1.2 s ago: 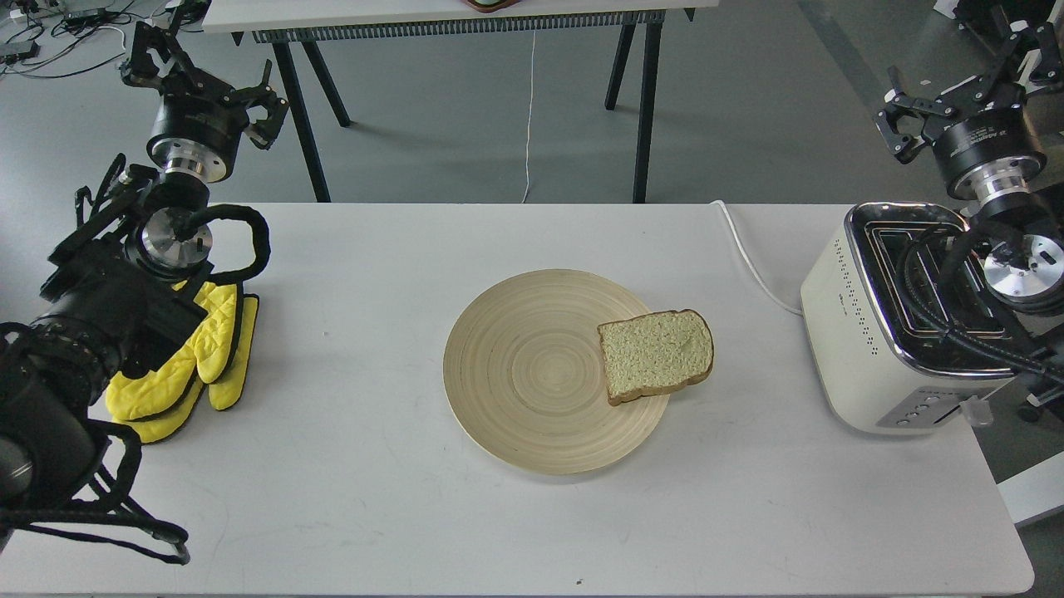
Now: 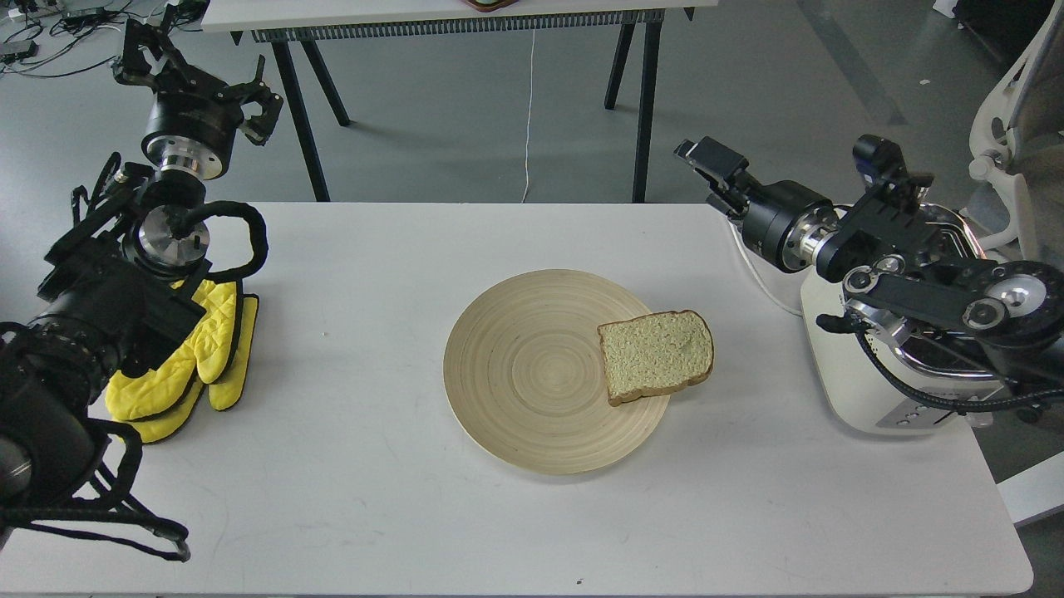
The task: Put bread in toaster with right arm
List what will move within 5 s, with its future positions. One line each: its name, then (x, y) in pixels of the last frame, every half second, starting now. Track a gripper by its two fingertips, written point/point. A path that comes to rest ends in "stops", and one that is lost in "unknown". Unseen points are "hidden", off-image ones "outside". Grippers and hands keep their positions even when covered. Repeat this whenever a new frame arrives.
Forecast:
slice of bread: (655, 355) (655, 355) (655, 355) (655, 355) (654, 345) (674, 304) (807, 206) (946, 204) (970, 235) (958, 257) (933, 274)
robot's right gripper: (678, 162)/(709, 198) (689, 275)/(729, 296) (693, 306)/(728, 326) (682, 317)/(706, 332) (688, 325)/(693, 328) (716, 272)/(717, 272) (852, 130)/(853, 130) (1015, 152)/(1017, 152) (1019, 180)/(1020, 181) (998, 205)/(1000, 206) (948, 226)/(981, 234)

